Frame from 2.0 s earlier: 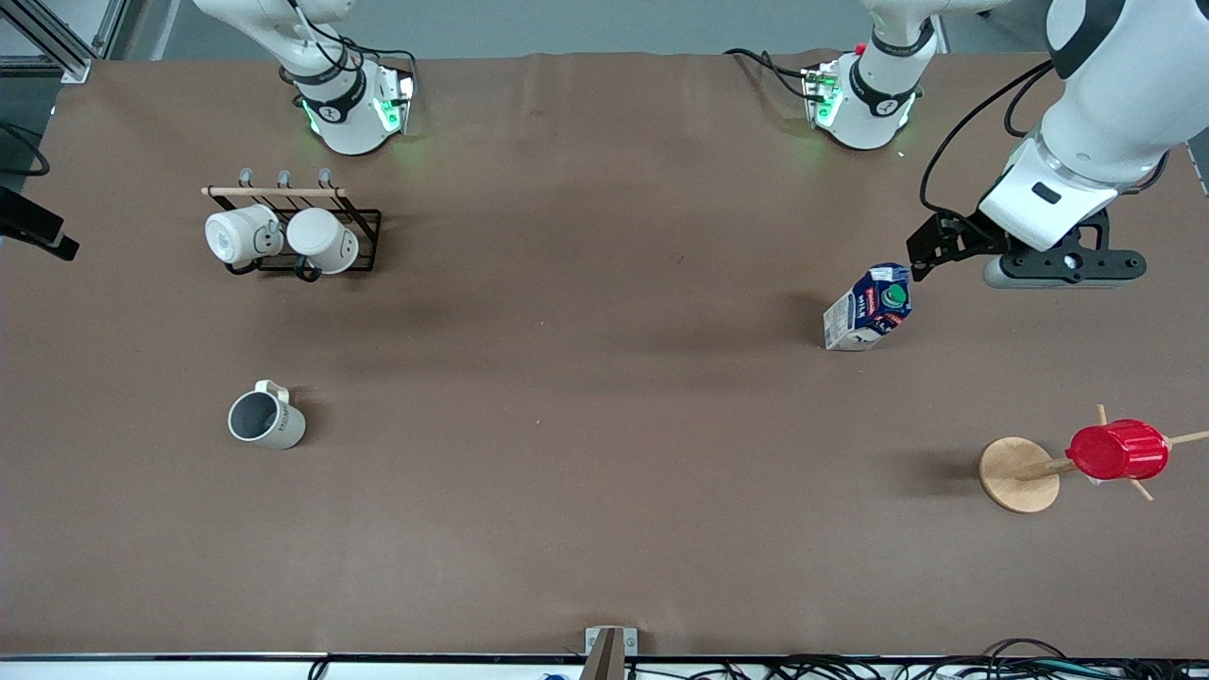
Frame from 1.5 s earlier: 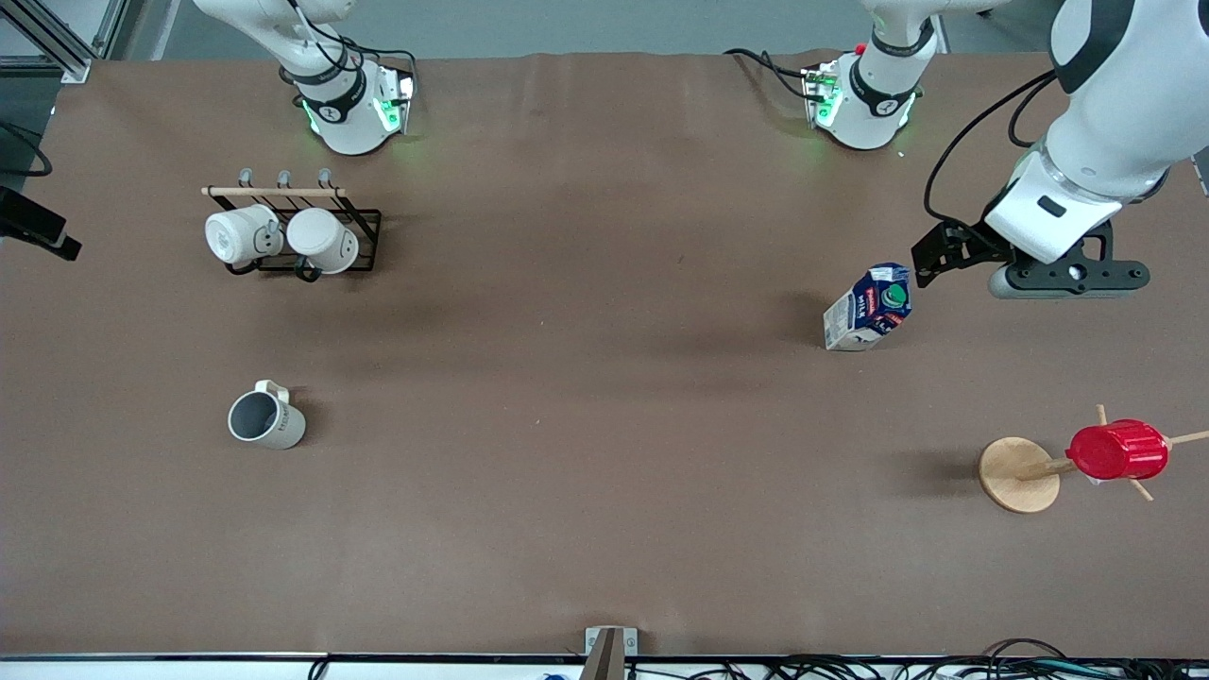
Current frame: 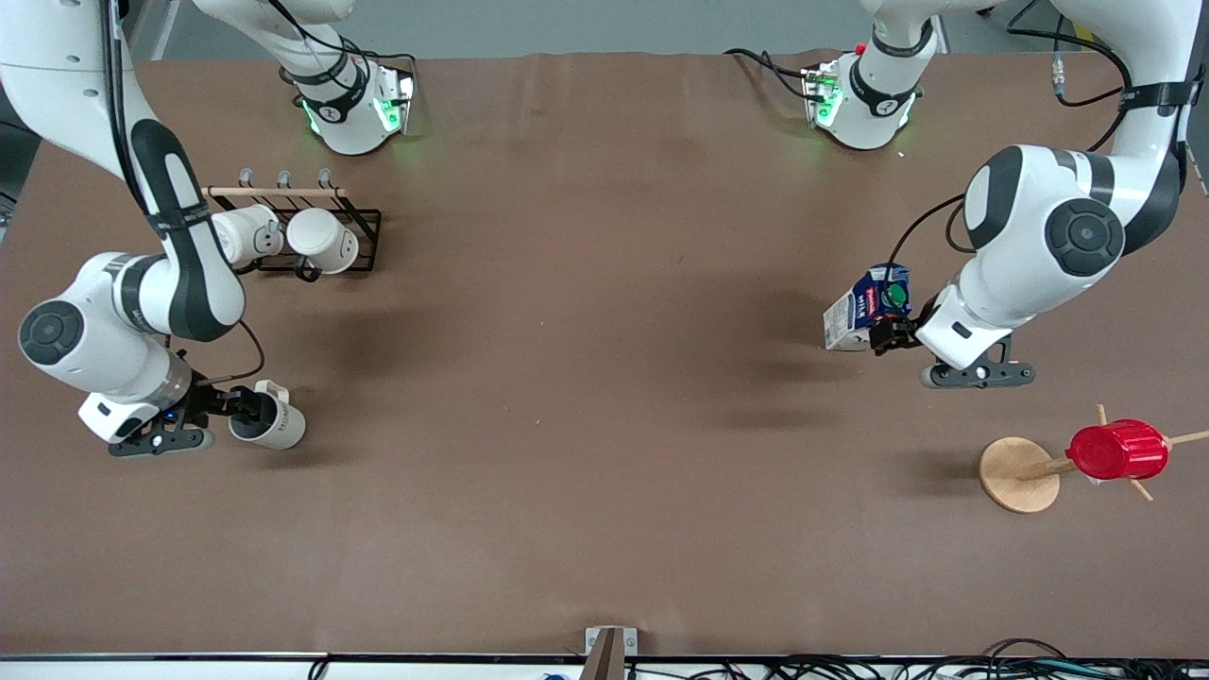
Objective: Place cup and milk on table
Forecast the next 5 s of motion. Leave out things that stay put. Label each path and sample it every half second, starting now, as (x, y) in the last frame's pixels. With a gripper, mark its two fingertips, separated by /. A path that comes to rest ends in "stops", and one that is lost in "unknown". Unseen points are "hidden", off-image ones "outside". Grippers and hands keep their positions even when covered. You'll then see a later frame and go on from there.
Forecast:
white mug with dark inside: (266, 416) (266, 416) (303, 401) (459, 380) (559, 383) (581, 382) stops
blue and white milk carton: (867, 308) (867, 308) (867, 308) (867, 308) (867, 308) (867, 308) (865, 314) (864, 332) (832, 341) (778, 343) (722, 343)
robot's left gripper: (879, 351)/(938, 349) (865, 329)/(922, 329) (862, 316)/(918, 315) (866, 306)/(911, 306) (872, 305)/(903, 305) (873, 305)/(902, 305) (876, 305)/(899, 305) (883, 325)/(904, 325) (871, 345)/(894, 345) (811, 339)/(833, 338) (729, 335)/(750, 334)
robot's right gripper: (206, 422)/(254, 416) (237, 423)/(244, 422) (269, 408)/(272, 408) (436, 379)/(439, 379) (538, 382)/(541, 382) (559, 378)/(562, 379) (547, 379)/(576, 387) (385, 375)/(443, 402) (69, 320)/(144, 341) outside/(77, 270) (25, 263)/(105, 270)

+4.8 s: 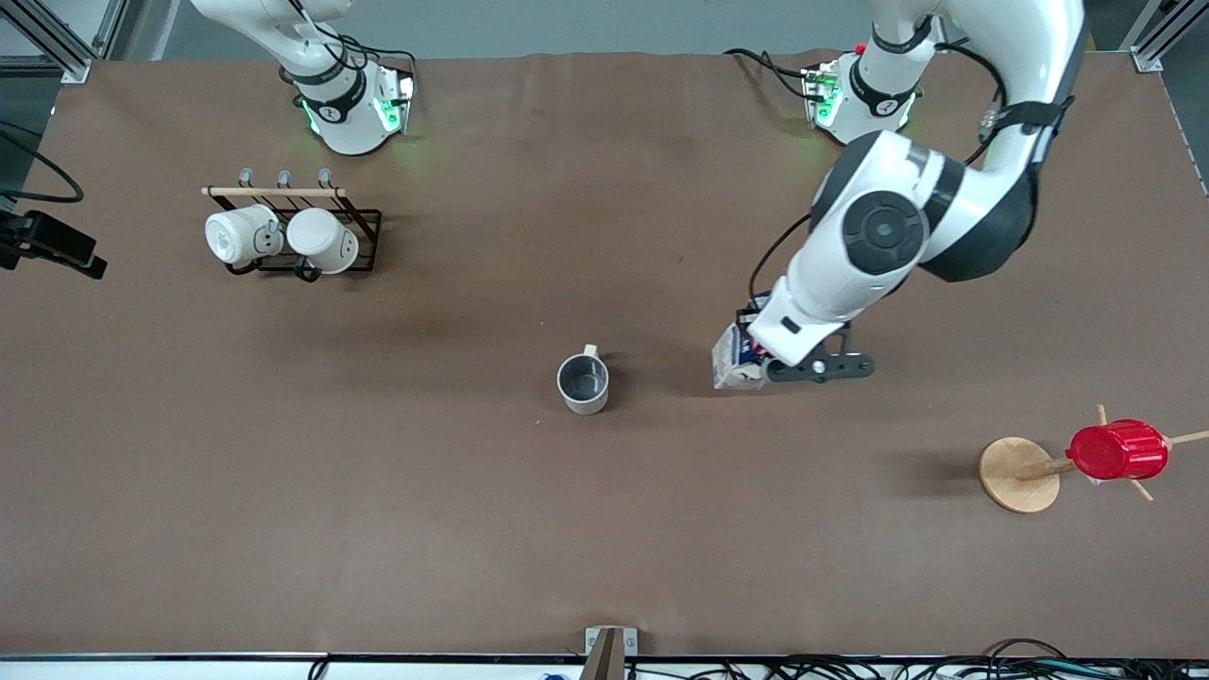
blue and white milk carton: (748, 344) (699, 340) (671, 338) stops
robot's left gripper: (761, 337)/(783, 336) (706, 333)/(727, 332) (675, 328)/(697, 327) (670, 331)/(690, 330) (660, 332)/(681, 332) (657, 334)/(683, 335) (666, 352)/(727, 352) (743, 357)/(809, 356) (819, 320)/(888, 321) (867, 288)/(938, 289) (895, 294)/(970, 297)

